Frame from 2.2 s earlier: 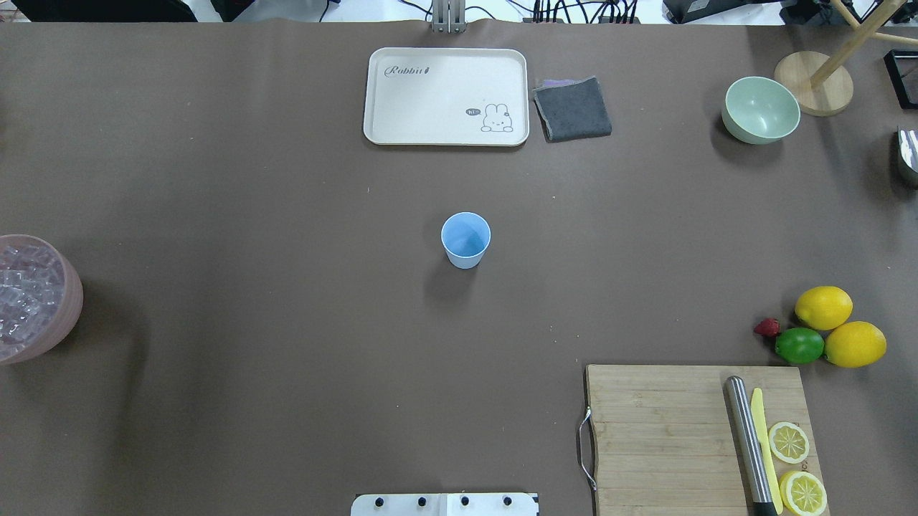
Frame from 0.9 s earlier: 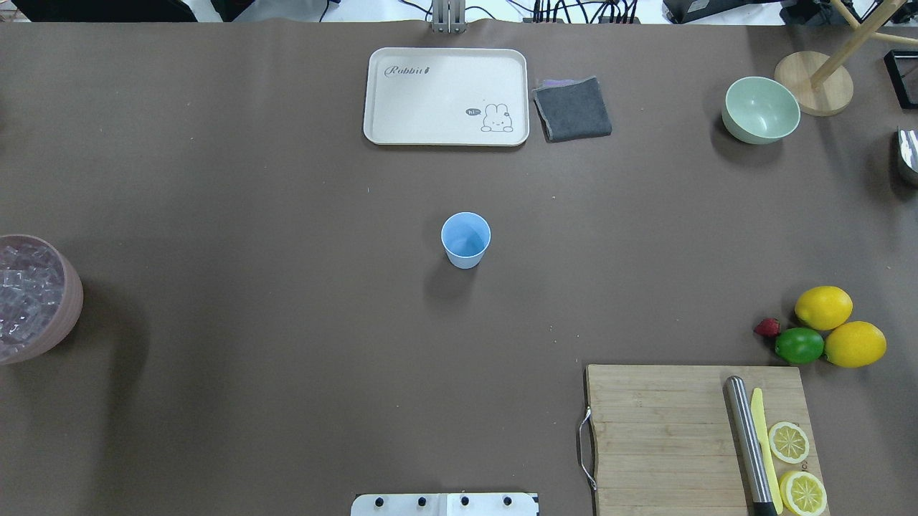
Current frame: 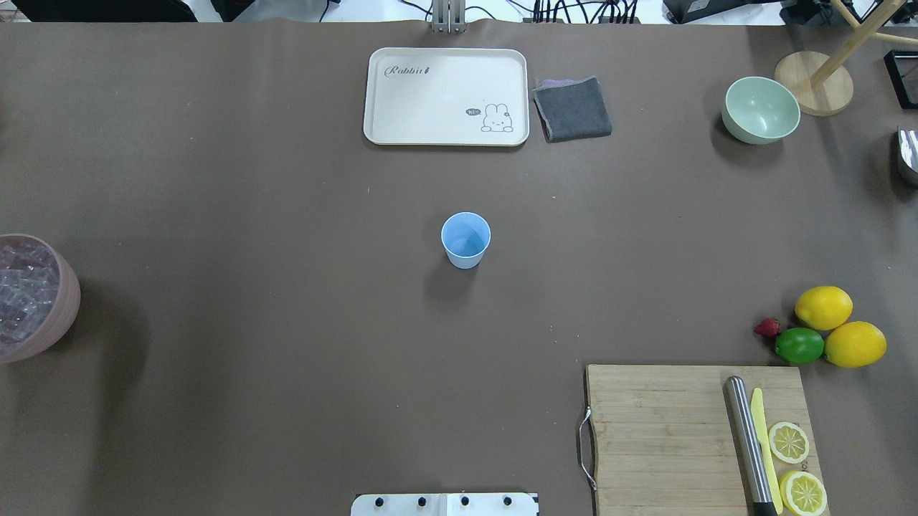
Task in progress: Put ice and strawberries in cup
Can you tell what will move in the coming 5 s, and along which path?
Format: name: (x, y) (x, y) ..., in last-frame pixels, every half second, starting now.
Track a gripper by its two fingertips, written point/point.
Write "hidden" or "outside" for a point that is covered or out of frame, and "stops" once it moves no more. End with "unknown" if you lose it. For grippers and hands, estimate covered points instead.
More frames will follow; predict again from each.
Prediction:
clear ice cube: hidden hidden hidden (46, 239) (186, 242) (326, 245) (407, 243) (450, 238) (462, 244) stops
left gripper: outside outside outside (53, 227)/(39, 249) (194, 233)/(178, 248) (336, 238)/(317, 246) (417, 238)/(397, 242) (460, 233)/(440, 237) (476, 230)/(448, 234) (375, 238)/(348, 243) (215, 253)/(194, 259)

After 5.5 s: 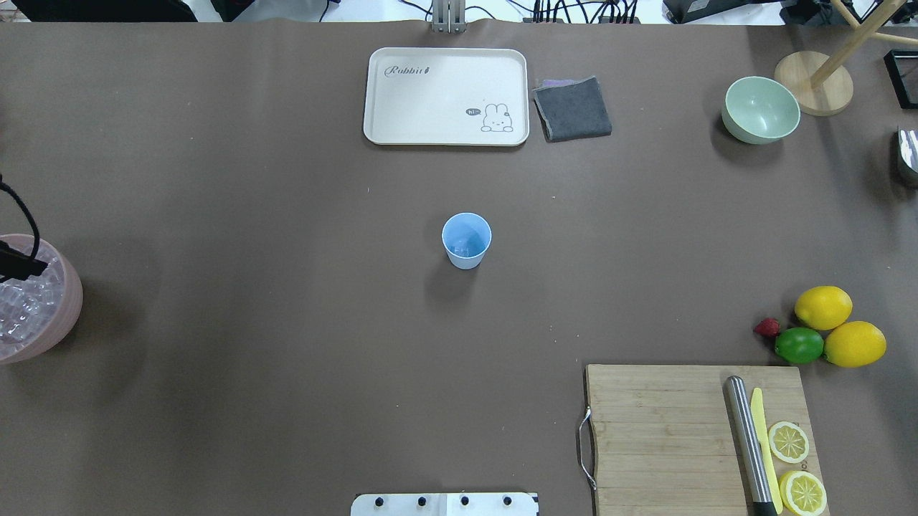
left gripper: (44, 268)/(32, 275) (22, 284)/(12, 291) (11, 294)/(3, 301) (7, 299)/(0, 306) (14, 309)/(5, 316) (14, 317)/(5, 324) (11, 323)/(2, 331) (9, 328)/(0, 335) (5, 325)/(0, 333) (10, 318)/(2, 325) (35, 244)/(26, 251)

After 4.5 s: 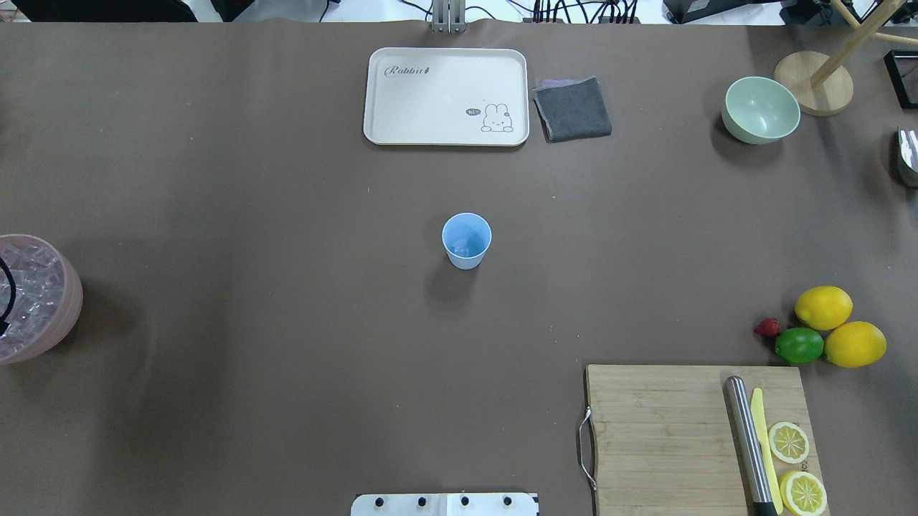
clear ice cube: hidden (27, 232) (91, 180) (239, 187) (392, 214) (454, 231) (461, 245) (470, 249) stops
left gripper: (7, 325)/(0, 333) (33, 251)/(23, 258) (105, 175)/(94, 181) (250, 187)/(229, 184) (403, 212)/(382, 214) (465, 231)/(444, 233) (468, 241)/(446, 243) (385, 181)/(377, 190) (281, 170)/(274, 179) (129, 191)/(123, 201) outside
right gripper: outside outside outside (888, 215)/(894, 225) (860, 204)/(866, 214) (859, 204)/(865, 214) (859, 204)/(865, 214) (861, 206)/(866, 216) (849, 204)/(855, 214) (828, 207)/(834, 217) (836, 217)/(842, 228)

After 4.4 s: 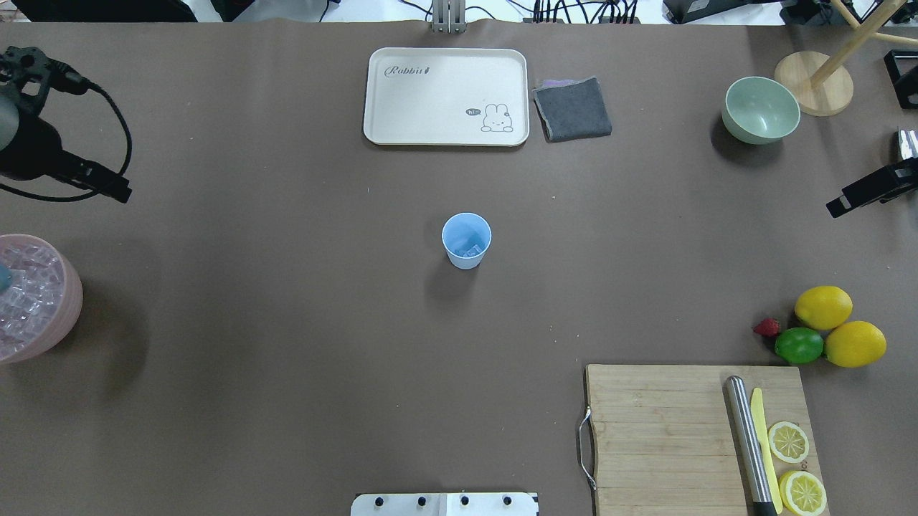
left gripper: (129, 191)/(123, 201) outside outside outside (13, 236)/(0, 249) (20, 251)/(0, 266) (20, 269)/(0, 285) (19, 284)/(0, 301) stops
right gripper: (828, 206)/(833, 216) (835, 216)/(841, 227) (843, 226)/(849, 237) (851, 235)/(857, 247) (857, 243)/(863, 255) (864, 251)/(870, 263) (870, 254)/(875, 266) (874, 256)/(880, 268) (878, 255)/(884, 267) (884, 258)/(890, 270) (893, 263)/(899, 276)

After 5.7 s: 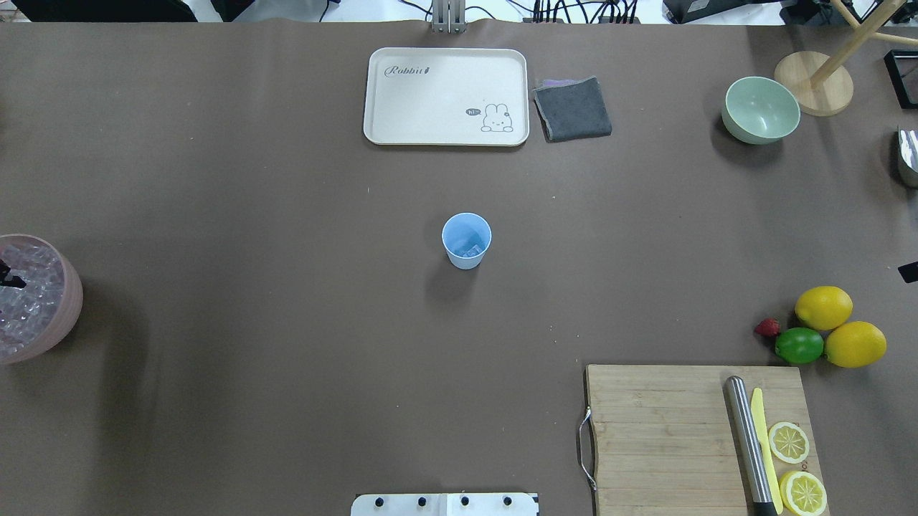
clear ice cube: (7, 304) (7, 304) (12, 306) (6, 310) hidden (90, 224) (140, 208) (303, 200) (443, 230) (465, 242) (470, 246)
left gripper: (26, 284)/(0, 304) (21, 292)/(5, 309) (22, 297)/(6, 313) (13, 302)/(0, 317) outside (97, 215)/(80, 232) (148, 201)/(131, 217) (316, 195)/(297, 210) (452, 223)/(434, 236) (474, 235)/(457, 247) (481, 239)/(461, 250)

